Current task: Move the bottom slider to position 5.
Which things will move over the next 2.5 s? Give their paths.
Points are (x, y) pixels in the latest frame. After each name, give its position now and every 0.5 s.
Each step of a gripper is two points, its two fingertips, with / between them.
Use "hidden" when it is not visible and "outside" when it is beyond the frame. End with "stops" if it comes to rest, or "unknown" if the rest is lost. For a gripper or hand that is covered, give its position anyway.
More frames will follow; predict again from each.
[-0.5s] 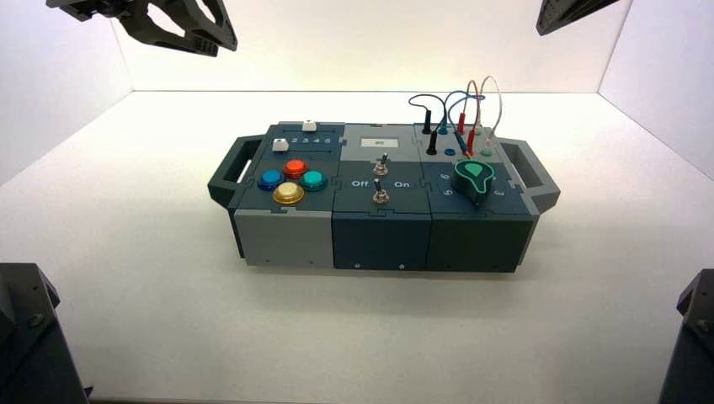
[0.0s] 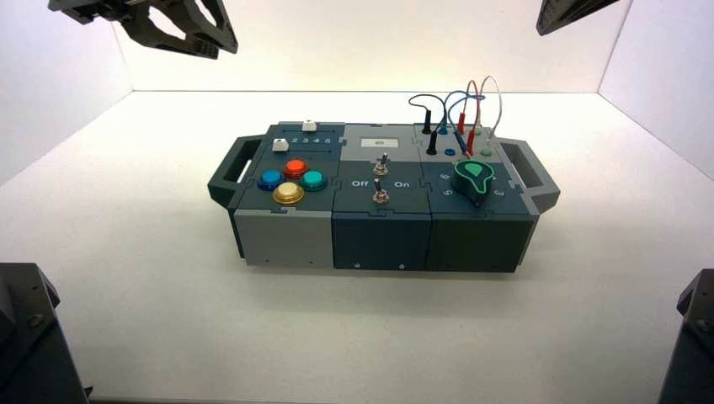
white slider knob: (280, 144) (280, 144) (280, 144) (283, 144) (301, 145) (319, 145)
robot's left gripper: (185, 54)/(242, 39) (239, 95)/(240, 95) (264, 131)/(265, 131) (265, 131)/(266, 131) (290, 142)/(292, 142) (319, 140)/(320, 140)
robot's right gripper: (566, 7)/(567, 7) (564, 1)/(565, 1) outside outside outside outside

